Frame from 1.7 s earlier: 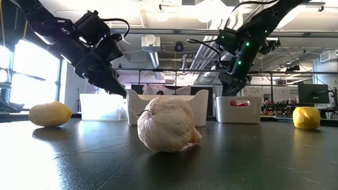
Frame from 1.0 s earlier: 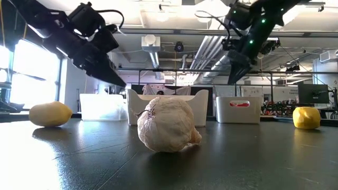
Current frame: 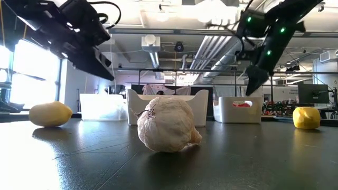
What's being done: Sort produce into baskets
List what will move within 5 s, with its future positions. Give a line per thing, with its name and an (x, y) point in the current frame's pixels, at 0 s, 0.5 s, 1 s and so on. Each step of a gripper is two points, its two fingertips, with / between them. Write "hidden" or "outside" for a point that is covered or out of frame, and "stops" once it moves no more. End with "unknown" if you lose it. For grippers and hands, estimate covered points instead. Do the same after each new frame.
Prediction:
small garlic bulb: hidden hidden hidden hidden hidden hidden (78, 71) (107, 82) (105, 98) hidden hidden
left gripper: (114, 79)/(112, 80) (60, 60)/(65, 59) outside outside outside outside (70, 68)/(81, 68) (109, 81)/(107, 80) (108, 98)/(105, 98) (108, 101)/(105, 100) (117, 93)/(111, 93)
right gripper: (247, 96)/(249, 94) (230, 70)/(234, 71) (228, 66)/(232, 67) (228, 66)/(232, 67) (228, 66)/(231, 67) (227, 65)/(231, 66) (225, 63)/(229, 64) (221, 59)/(224, 61) (217, 52)/(220, 54) stops

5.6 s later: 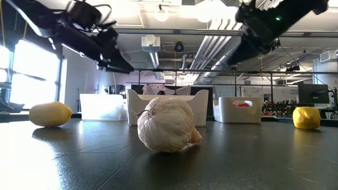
yellow potato: (306, 118) (310, 117) (313, 115) (299, 106) (213, 65) (163, 85) (166, 104) hidden hidden hidden hidden
left gripper: (134, 70)/(129, 73) (133, 65)/(130, 69) (132, 61)/(130, 66) (131, 56)/(130, 62) (129, 52)/(129, 58) stops
right gripper: (228, 63)/(231, 64) (255, 83)/(260, 82) (283, 103)/(288, 101) (289, 110)/(294, 107) (206, 65)/(212, 64) (157, 87)/(163, 84) (161, 103)/(165, 102) (157, 94)/(161, 93) (186, 78)/(189, 77) (231, 93)/(234, 91) (303, 65)/(307, 63)

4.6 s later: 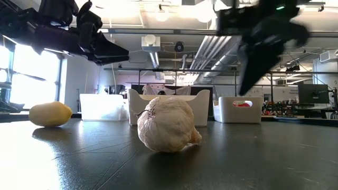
round red fruit: hidden hidden hidden hidden hidden (307, 74) (269, 77) (241, 84) (243, 94) stops
left gripper: (129, 52)/(129, 58) (128, 54)/(128, 60) (128, 56)/(128, 61) (128, 56)/(128, 61) (128, 57)/(128, 62) (128, 58)/(128, 63) (128, 60)/(127, 65) (127, 62)/(127, 66) stops
right gripper: (240, 96)/(243, 93) (319, 58)/(323, 56) outside outside outside (322, 78)/(306, 75) (276, 81)/(269, 78) (242, 89)/(242, 85) (243, 96)/(243, 93) (242, 97)/(245, 94) (243, 97)/(248, 94)

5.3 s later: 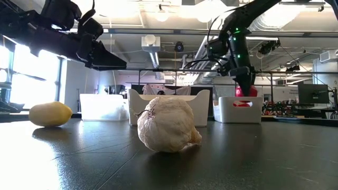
round red fruit: (246, 94) (245, 100) (245, 105) stops
papery garlic bulb: (167, 125) (167, 125) (167, 125) (167, 125) (167, 125) (167, 125) (167, 125) (167, 125) (167, 125) (162, 124) (154, 122)
right gripper: (247, 97)/(249, 93) (244, 97)/(248, 94) (245, 93)/(247, 91) (243, 99)/(246, 97) (231, 88)/(233, 87) (211, 74)/(214, 74) (196, 77)/(197, 75) (186, 86)/(178, 86) (175, 91)/(157, 97) (174, 96)/(156, 95) (173, 121)/(156, 111)

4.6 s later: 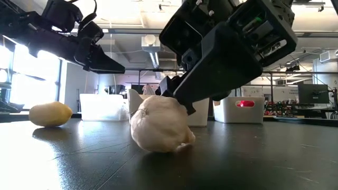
papery garlic bulb: (161, 124) (153, 122) (150, 115) (148, 103) (146, 87) (145, 71) (143, 66) (143, 65) (143, 65) (143, 66) (124, 75)
left gripper: (125, 68)/(125, 72) (125, 68)/(125, 72) (125, 68)/(125, 72) (125, 67)/(125, 72) (126, 66)/(125, 71) (126, 65)/(126, 69) (135, 63)/(132, 67) (145, 61)/(141, 65) (146, 61)/(141, 65) (146, 62)/(142, 65) (128, 72)/(124, 73)
right gripper: (174, 97)/(156, 94) (172, 125)/(156, 114) (165, 123)/(155, 112) (159, 112)/(153, 102) (154, 95)/(151, 88) (149, 77)/(149, 74) (147, 73)/(148, 70) (146, 72)/(148, 70) (146, 72)/(148, 70) (146, 74)/(149, 72) (148, 76)/(150, 75)

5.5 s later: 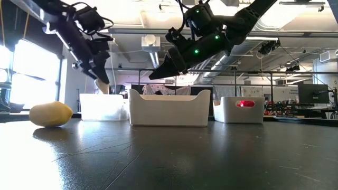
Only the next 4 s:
papery garlic bulb: (102, 85) (102, 94) (102, 105) hidden hidden hidden hidden hidden hidden
left gripper: (108, 83)/(102, 82) (108, 94)/(101, 92) (104, 103)/(99, 101) (108, 100)/(103, 96) (114, 86)/(111, 85) (112, 71)/(109, 74) (109, 56)/(104, 58) (104, 53)/(98, 55) (98, 53)/(93, 55)
right gripper: (149, 78)/(151, 79) (149, 78)/(151, 79) (149, 79)/(152, 80) (150, 79)/(152, 80) (149, 79)/(152, 80) (142, 74)/(145, 77) (120, 62)/(124, 71) (75, 69)/(87, 78) (34, 78)/(55, 85)

